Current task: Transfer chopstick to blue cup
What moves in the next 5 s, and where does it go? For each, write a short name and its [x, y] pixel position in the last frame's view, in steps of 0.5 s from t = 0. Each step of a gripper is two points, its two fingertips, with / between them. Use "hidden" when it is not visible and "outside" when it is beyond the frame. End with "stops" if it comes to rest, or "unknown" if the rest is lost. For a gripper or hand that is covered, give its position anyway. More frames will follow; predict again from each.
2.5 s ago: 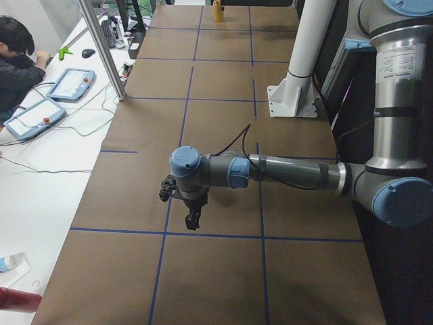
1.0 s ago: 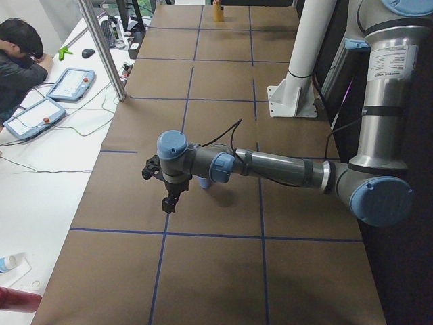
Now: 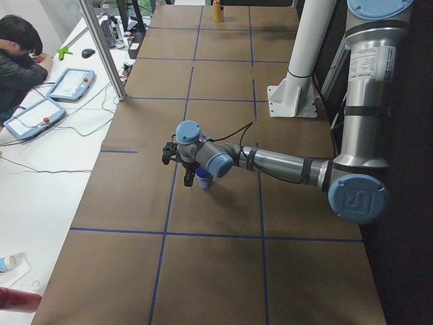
blue cup: [204, 177] [204, 177] [204, 176] [204, 160] [204, 131] [204, 101] [206, 94] [208, 94] stops
robot's left gripper: [189, 184]/[194, 166] [199, 189]/[203, 171] [201, 187]/[204, 176] [196, 168]/[197, 167] [189, 124]/[189, 123] [204, 98]/[204, 98] [209, 96]/[209, 95] [210, 96]/[210, 93] [201, 100]/[204, 89] [175, 134]/[183, 120] [176, 173]/[183, 156]

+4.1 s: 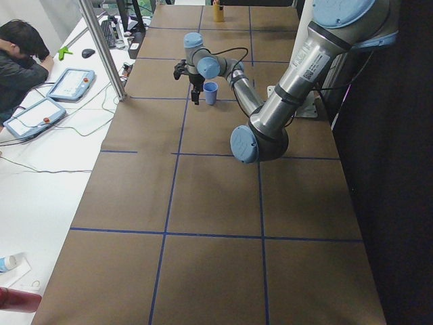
robot's left gripper: [197, 106]/[201, 94] [172, 144]/[180, 129] [177, 181]/[184, 163] [187, 202]/[190, 182] [188, 205]/[191, 184] [194, 218]/[199, 197] [195, 221]/[200, 199] [193, 220]/[198, 198] [192, 218]/[197, 195] stops
robot's right gripper: [218, 22]/[216, 18] [217, 22]/[216, 18] [216, 22]/[215, 17] [217, 24]/[216, 19] [218, 24]/[216, 20] [216, 20]/[214, 17] [219, 17]/[218, 13] [218, 14]/[218, 10] [213, 11]/[214, 7] [211, 13]/[212, 9] [208, 13]/[209, 9]

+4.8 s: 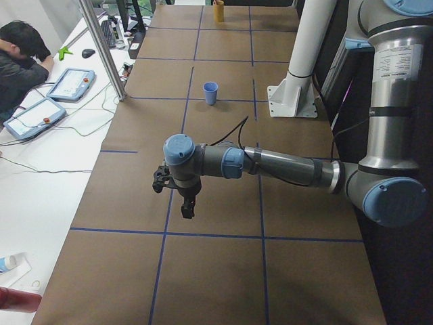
pink chopstick: hidden hidden hidden hidden hidden hidden hidden [206, 40] [206, 58] [205, 69] [207, 75]
robot's left gripper: [191, 216]/[196, 193] [191, 215]/[196, 193] [191, 215]/[196, 193] [191, 215]/[196, 193] [191, 215]/[196, 193] [191, 215]/[196, 192] [193, 216]/[198, 194] [198, 220]/[203, 198] stops
robot's right gripper: [208, 13]/[210, 9] [208, 13]/[209, 11] [206, 8]/[207, 8] outside outside [200, 5]/[200, 4] [195, 22]/[195, 22] [195, 34]/[195, 34] [197, 49]/[197, 49] [194, 59]/[195, 58] [198, 68]/[199, 67]

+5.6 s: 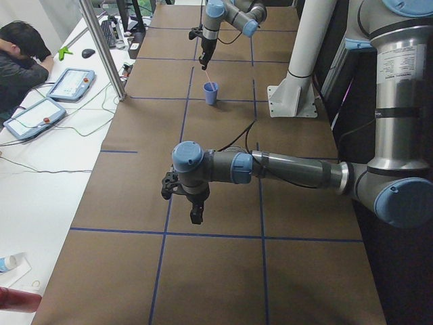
robot's left gripper: [200, 221]/[204, 198] [200, 221]/[204, 198] [200, 221]/[204, 199] [202, 224]/[206, 201] [208, 230]/[214, 207] stops
robot's right gripper: [201, 74]/[202, 73] [200, 76]/[204, 72] [195, 66]/[201, 60] [187, 48]/[190, 42] [188, 31]/[188, 25] [202, 21]/[199, 16] [220, 17]/[218, 12] [224, 16]/[222, 12] stops

